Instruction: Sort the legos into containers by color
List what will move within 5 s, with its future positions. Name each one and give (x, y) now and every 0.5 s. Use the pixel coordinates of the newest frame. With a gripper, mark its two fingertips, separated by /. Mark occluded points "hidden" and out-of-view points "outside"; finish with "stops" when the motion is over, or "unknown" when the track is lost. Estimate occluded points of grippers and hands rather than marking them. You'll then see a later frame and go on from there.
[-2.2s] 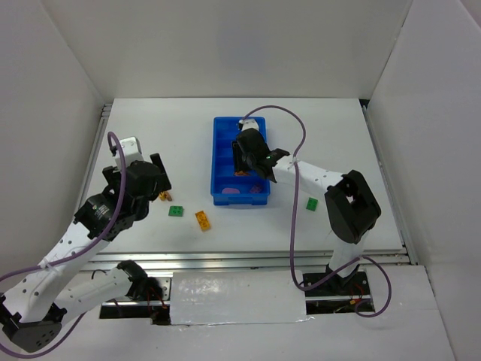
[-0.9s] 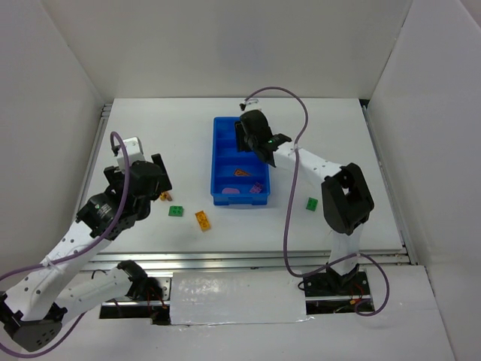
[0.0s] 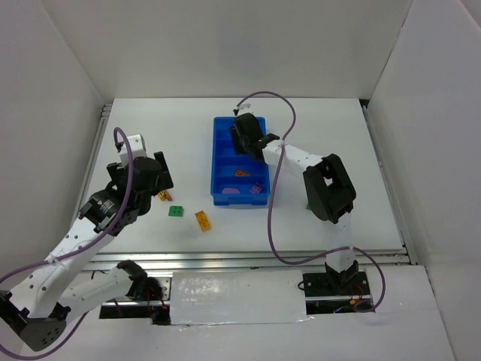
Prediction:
flat yellow rectangular lego: (203, 220) (203, 220) (203, 220) (203, 220) (203, 220) (204, 220) hidden hidden hidden hidden (230, 151)
robot's left gripper: (134, 179)/(163, 172) (134, 179)/(163, 171) (134, 186)/(160, 175) (102, 188)/(129, 171) (103, 190)/(129, 173) (105, 188)/(132, 173) (106, 187)/(133, 173) (112, 186)/(139, 173) (118, 184)/(145, 172) (122, 182)/(149, 172) (126, 184)/(152, 172)
robot's right gripper: (239, 146)/(251, 143) (233, 145)/(255, 140) (206, 153)/(229, 143) (202, 217)/(220, 205) (197, 224)/(213, 214) (201, 225)/(208, 220) (192, 217)/(199, 212) (224, 139)/(231, 134) (237, 145)/(242, 139) (232, 151)/(242, 142) (231, 142)/(248, 130)

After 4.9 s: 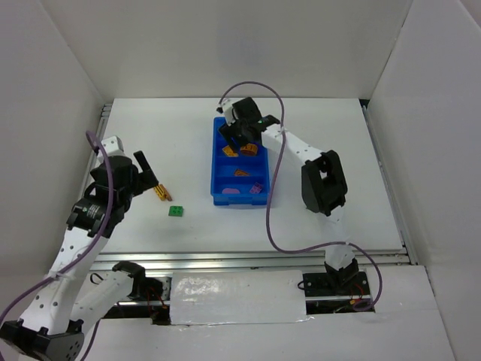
yellow lego with black stripes: (159, 192) (159, 192) (160, 187) (161, 183) hidden (198, 165) hidden (208, 174) (214, 178) (212, 190) (207, 193)
brown lego plate: (166, 193) (166, 193) (166, 188) (167, 183) (190, 164) (202, 166) hidden (214, 172) (222, 177) (221, 189) (217, 193)
robot's left gripper: (123, 182)/(150, 172) (148, 195)/(170, 183) (153, 199)/(169, 189) (158, 190)/(166, 185) (185, 167)/(194, 162) (198, 173)/(207, 168) (195, 176)/(212, 167) (189, 169)/(211, 163) (203, 169)/(215, 187) (212, 178)/(218, 201) (216, 178)/(219, 199)
robot's right gripper: (230, 147)/(243, 136) (222, 147)/(244, 134) (221, 186)/(240, 173) (216, 187)/(235, 177) (201, 184)/(218, 181) (199, 178)/(208, 177) (198, 180)/(206, 178) (203, 184)/(210, 180) (226, 185)/(227, 179) (221, 204)/(219, 196) (213, 206)/(212, 198)

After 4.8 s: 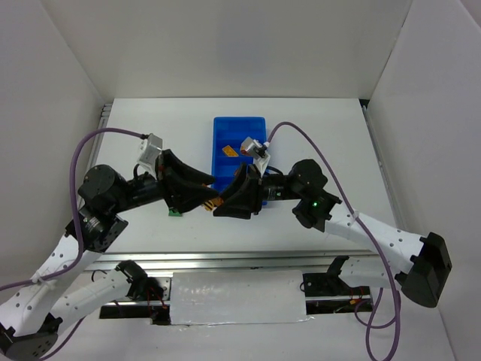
yellow lego with black stripes: (208, 199) (207, 185) (208, 190) (209, 196) (210, 200) (210, 199) (209, 200) (203, 200) (182, 190) (159, 189) (163, 196)
brown lego plate: (216, 198) (218, 187) (220, 190) (221, 196) (221, 200) (221, 199) (224, 196) (230, 175) hidden hidden hidden
robot's left gripper: (216, 180)/(219, 192) (216, 179)/(219, 199) (217, 182)/(219, 192) (219, 193)/(218, 204) (220, 195)/(220, 206) (220, 194)/(220, 205) (220, 194)/(220, 206) (214, 195)/(215, 206) (182, 166)/(192, 169) (157, 186)/(168, 187) (160, 190)/(171, 191)
robot's right gripper: (213, 210)/(211, 202) (216, 200)/(216, 191) (218, 201)/(217, 191) (222, 202)/(220, 183) (221, 210)/(219, 198) (222, 208)/(221, 198) (225, 204)/(225, 195) (230, 184)/(232, 175) (245, 163)/(253, 160) stops

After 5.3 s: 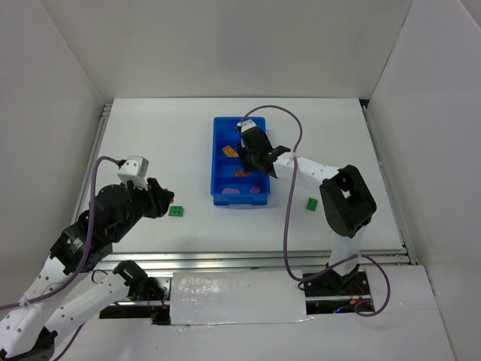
yellow lego with black stripes: (166, 196) (168, 196) (168, 196) (168, 196) (173, 195) (185, 195) (197, 193) (199, 196) (198, 194) (197, 192) (210, 163)
robot's left gripper: (162, 190)/(173, 192) (164, 190)/(175, 192) (163, 190)/(174, 192) (163, 190)/(174, 192) (163, 190)/(174, 192) (185, 189)/(193, 194) (206, 188)/(210, 195) (210, 192)/(212, 199) (209, 191)/(211, 199) (198, 181)/(208, 195) (143, 163)/(165, 167)
robot's right gripper: (245, 165)/(253, 162) (244, 165)/(252, 162) (243, 165)/(251, 162) (241, 165)/(248, 162) (238, 167)/(250, 161) (225, 177)/(236, 163) (220, 220)/(213, 201) (208, 207)/(204, 193) (205, 207)/(202, 200) (203, 207)/(199, 199) (213, 171)/(218, 167)

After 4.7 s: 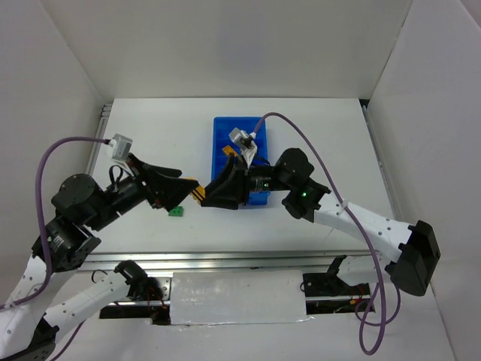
yellow lego with black stripes: (196, 191) (223, 150) hidden hidden hidden (236, 148) stops
green lego: hidden (312, 204) hidden hidden (312, 204) (312, 204) (312, 204) (312, 204) (312, 204) (311, 202) (283, 163)
robot's left gripper: (182, 171)/(198, 181) (135, 171)/(161, 171) (144, 194)/(171, 195) (147, 193)/(173, 194) stops
robot's right gripper: (201, 200)/(199, 193) (224, 154)/(231, 151) (244, 146)/(251, 141) (240, 153)/(246, 148) (234, 153)/(243, 145) (231, 132)/(254, 122) (286, 170)/(309, 179) (297, 194)/(318, 206) (300, 202)/(319, 213) (305, 201)/(311, 205) (294, 167)/(302, 170)

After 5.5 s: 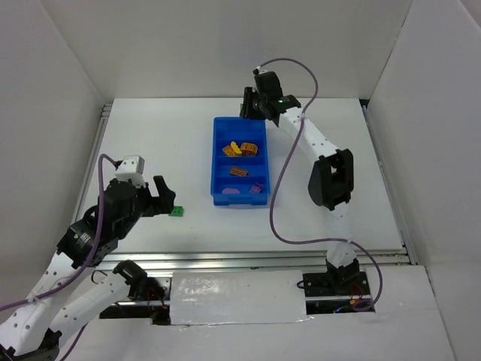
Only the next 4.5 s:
green lego: (243, 109) hidden hidden (234, 136) stops
green lego: (176, 211) (176, 211) (176, 211) (176, 211) (176, 211) (176, 211) hidden hidden hidden (238, 121)
robot's left gripper: (147, 193)/(174, 192) (150, 194)/(177, 193) (152, 194)/(179, 193) (154, 195)/(181, 194) (163, 210)/(188, 204) (164, 220)/(182, 202) (165, 221)/(176, 199) (169, 222)/(174, 212) (172, 188)/(178, 181) (227, 115)/(234, 114)
robot's right gripper: (242, 115)/(249, 116) (243, 126)/(250, 126) (239, 125)/(256, 124) (239, 130)/(260, 129) (241, 163)/(260, 158) (233, 183)/(249, 177) (231, 190)/(247, 184) (232, 194)/(248, 186) (236, 194)/(252, 186) (251, 186)/(267, 181)

